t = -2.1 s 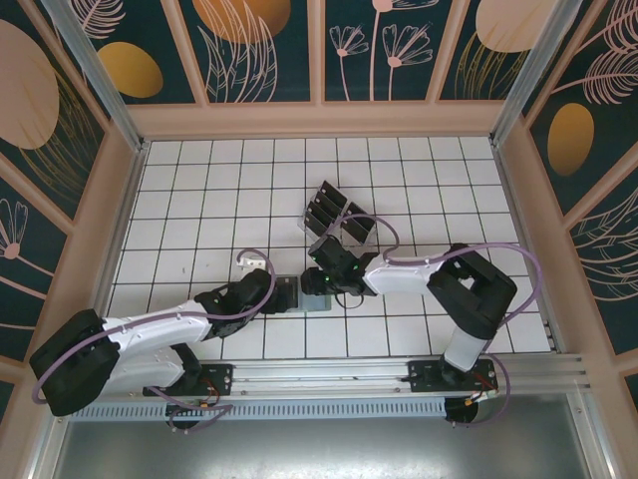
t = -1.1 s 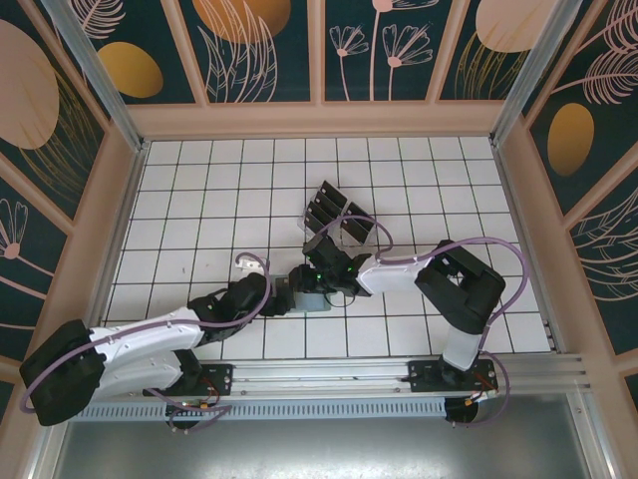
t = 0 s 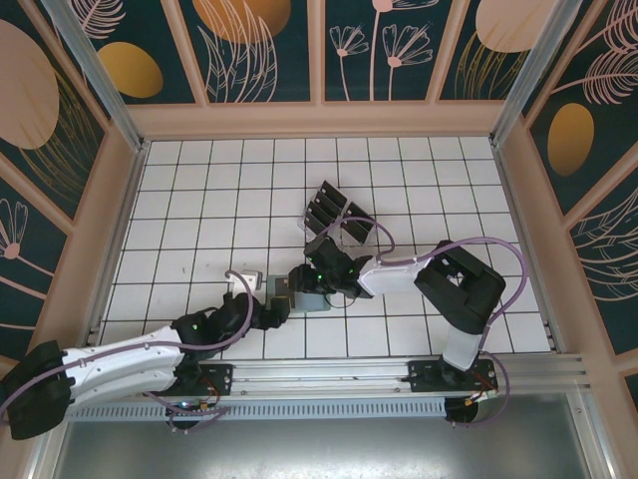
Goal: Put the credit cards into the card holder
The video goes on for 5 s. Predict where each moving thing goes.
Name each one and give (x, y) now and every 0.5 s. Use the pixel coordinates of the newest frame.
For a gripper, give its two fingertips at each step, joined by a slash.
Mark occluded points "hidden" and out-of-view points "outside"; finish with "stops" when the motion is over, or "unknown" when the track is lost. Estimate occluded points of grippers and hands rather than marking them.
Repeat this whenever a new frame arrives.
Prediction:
robot's left gripper: (252, 294)/(284, 298) (264, 296)/(296, 304) (267, 290)/(300, 299) (262, 291)/(295, 300) (261, 292)/(294, 301) (261, 292)/(294, 300) (260, 292)/(293, 300) (244, 275)/(277, 273) (240, 279)/(274, 275) (240, 274)/(275, 269) (236, 252)/(270, 247)
robot's right gripper: (292, 282)/(303, 283) (292, 282)/(303, 283) (292, 282)/(303, 283) (292, 282)/(303, 283) (292, 278)/(303, 279) (305, 277)/(316, 279) (300, 283)/(311, 284) (278, 275)/(289, 276) (274, 281)/(285, 281) (311, 212)/(323, 213) (312, 214)/(323, 211)

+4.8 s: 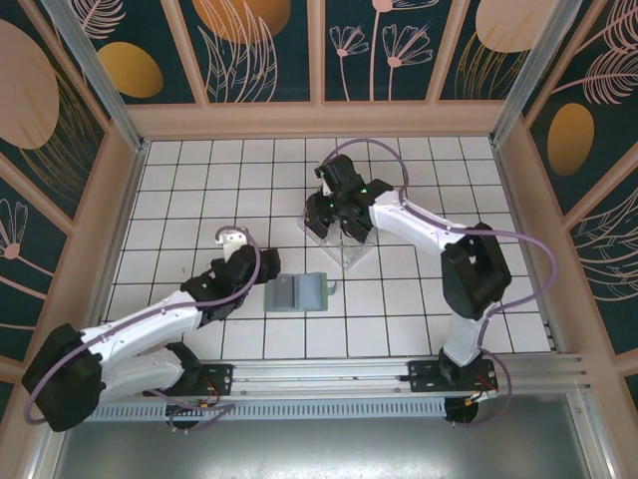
black credit card: (316, 225) (316, 225) (310, 225) (305, 223) (302, 215) (302, 226) (304, 263) (304, 278) stops
robot's left gripper: (234, 258)/(269, 252) (241, 248)/(275, 244) (243, 247)/(277, 243) (243, 247)/(277, 242) (244, 246)/(277, 242) (240, 248)/(274, 245) (239, 282)/(272, 282) (237, 287)/(271, 287) stops
robot's right gripper: (313, 209)/(325, 207) (310, 219)/(321, 215) (315, 222)/(323, 217) (315, 223)/(315, 223) (313, 216)/(313, 216) (302, 210)/(302, 210) (313, 271)/(313, 271) (310, 276)/(310, 276) stops

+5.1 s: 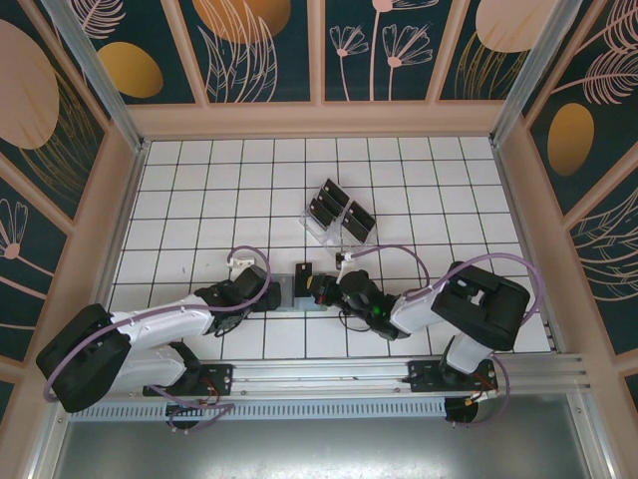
black credit card: (303, 279) (303, 281) (301, 284) (305, 280) (308, 276) (312, 271) (316, 276) stops
robot's right gripper: (311, 279)/(311, 279) (311, 281)/(311, 281) (310, 285)/(310, 285) (316, 289)/(316, 289) (326, 279)/(326, 279) (320, 271)/(320, 271) (323, 278)/(323, 278) (326, 278)/(326, 278) (324, 278)/(324, 278) stops

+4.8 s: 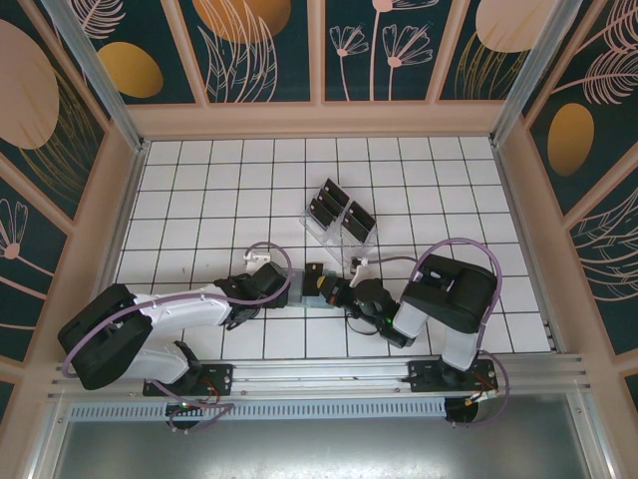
robot's right gripper: (320, 279)/(320, 279) (322, 279)/(322, 279) (320, 280)/(320, 280) (315, 282)/(315, 282) (319, 286)/(319, 286) (319, 288)/(319, 288) (318, 288)/(318, 288) (315, 287)/(315, 287) (311, 286)/(311, 286) (304, 280)/(311, 284) (303, 275)/(315, 279)

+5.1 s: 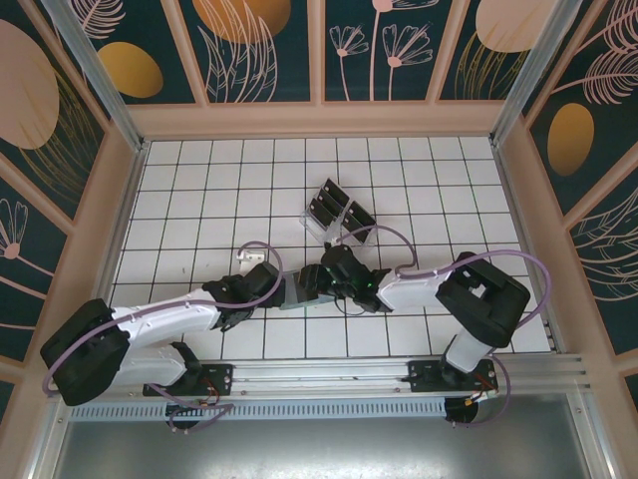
black credit card: (306, 286) (305, 286) (300, 286) (295, 287) (291, 291) (288, 296) stops
robot's left gripper: (241, 282)/(276, 284) (235, 288)/(270, 287) (233, 293)/(268, 292) (234, 292)/(269, 291) (234, 292)/(269, 291) (228, 284)/(264, 281) (233, 285)/(268, 282) (239, 290)/(273, 286) (244, 289)/(277, 284) (246, 289)/(278, 284) (256, 288)/(287, 285)
robot's right gripper: (304, 275)/(316, 278) (311, 275)/(320, 276) (310, 277)/(313, 277) (302, 277)/(304, 277) (293, 279)/(302, 280) (284, 287)/(296, 288) (292, 266)/(304, 265) (306, 277)/(316, 276) (332, 276)/(345, 276) (337, 278)/(340, 278) (336, 281)/(336, 281)

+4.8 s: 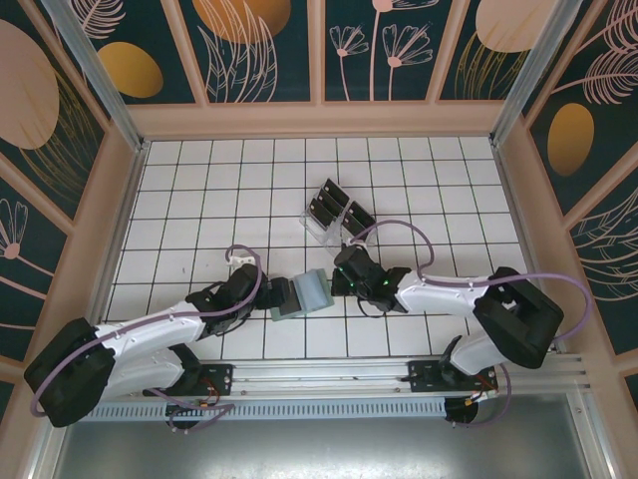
robot's left gripper: (251, 288)/(283, 284) (262, 288)/(292, 285) (265, 289)/(295, 286) (267, 288)/(297, 285) (285, 278)/(313, 277) (308, 283)/(336, 283) (304, 280)/(333, 279) (282, 263)/(315, 260) (255, 254)/(289, 249) (255, 272)/(289, 271) (265, 295)/(298, 299)
robot's right gripper: (338, 277)/(338, 277) (337, 288)/(337, 288) (335, 287)/(335, 287) (333, 287)/(333, 287) (332, 287)/(332, 287) (343, 280)/(351, 281) (350, 285)/(352, 285) (318, 288)/(318, 288) (315, 289)/(315, 289) stops

